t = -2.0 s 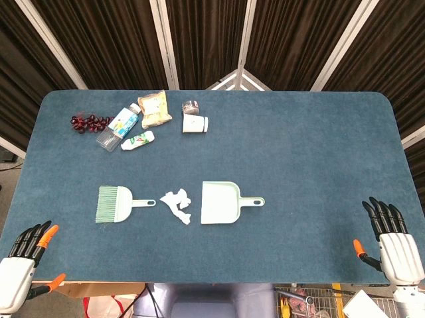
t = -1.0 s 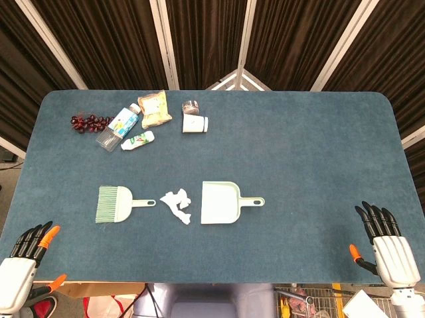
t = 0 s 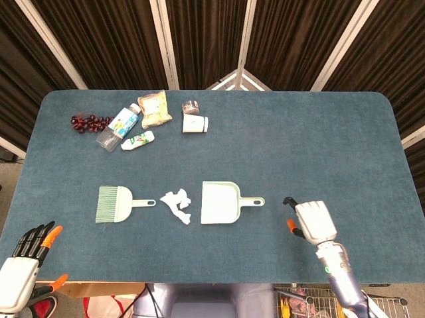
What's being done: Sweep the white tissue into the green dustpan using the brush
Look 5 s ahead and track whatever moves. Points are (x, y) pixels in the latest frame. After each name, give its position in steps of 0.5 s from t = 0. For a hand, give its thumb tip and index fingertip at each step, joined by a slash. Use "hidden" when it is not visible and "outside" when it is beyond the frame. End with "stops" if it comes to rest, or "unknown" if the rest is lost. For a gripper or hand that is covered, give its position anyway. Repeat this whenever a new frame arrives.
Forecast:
left robot hand: (67, 275)/(61, 227) (67, 275)/(61, 226) (69, 274)/(63, 225) (70, 274)/(64, 225) (72, 273)/(68, 224) (88, 250)/(86, 202) (106, 231)/(107, 193) (122, 215)/(124, 198) (131, 207)/(134, 193) (140, 209)/(141, 196) (141, 206)/(141, 199)
right robot hand: (289, 220)/(285, 202) (262, 214)/(259, 197) (258, 208)/(254, 192) (257, 210)/(254, 194) (255, 210)/(253, 196) (253, 210)/(251, 197) (252, 209)/(250, 196) (251, 208)/(249, 195) stops

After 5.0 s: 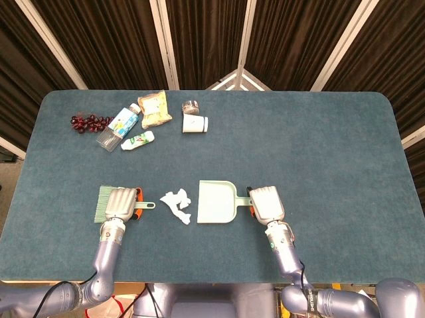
small green hand brush: (120, 205) (132, 198) (147, 196) (166, 199) (185, 198) (204, 195) (210, 191) (191, 185) (179, 184) (170, 183) (158, 189)
crumpled white tissue: (177, 205) (177, 205) (177, 205) (179, 205) (185, 205) (203, 203) (212, 203) stops
left robot hand: (141, 206)/(141, 199) (147, 201)/(147, 194) (160, 200)/(160, 193) (179, 202)/(179, 195) (197, 201)/(197, 193) (215, 199)/(215, 189) (217, 198)/(216, 187) (196, 193)/(197, 182) (183, 193)/(184, 181) (174, 191)/(174, 181) (161, 195)/(162, 187)
right robot hand: (252, 206)/(250, 193) (250, 207)/(248, 193) (249, 207)/(247, 193) (249, 207)/(247, 194) (248, 208)/(246, 195) (247, 209)/(245, 195) (249, 210)/(247, 194) (250, 210)/(247, 194) (251, 211)/(245, 185) (258, 213)/(249, 178) (270, 211)/(261, 177)

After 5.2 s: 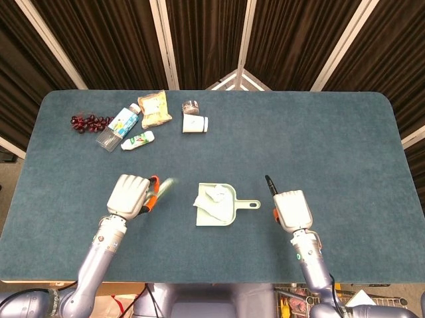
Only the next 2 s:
small green hand brush: (153, 195) (130, 200) (130, 200) (141, 212) (144, 215)
left robot hand: (155, 197)/(156, 191) (133, 206)/(143, 174) (128, 199)/(137, 152) (118, 199)/(120, 149) (96, 242)/(95, 192)
right robot hand: (274, 209)/(266, 176) (277, 208)/(269, 175) (282, 206)/(275, 171) (289, 206)/(283, 170) (305, 217)/(304, 180)

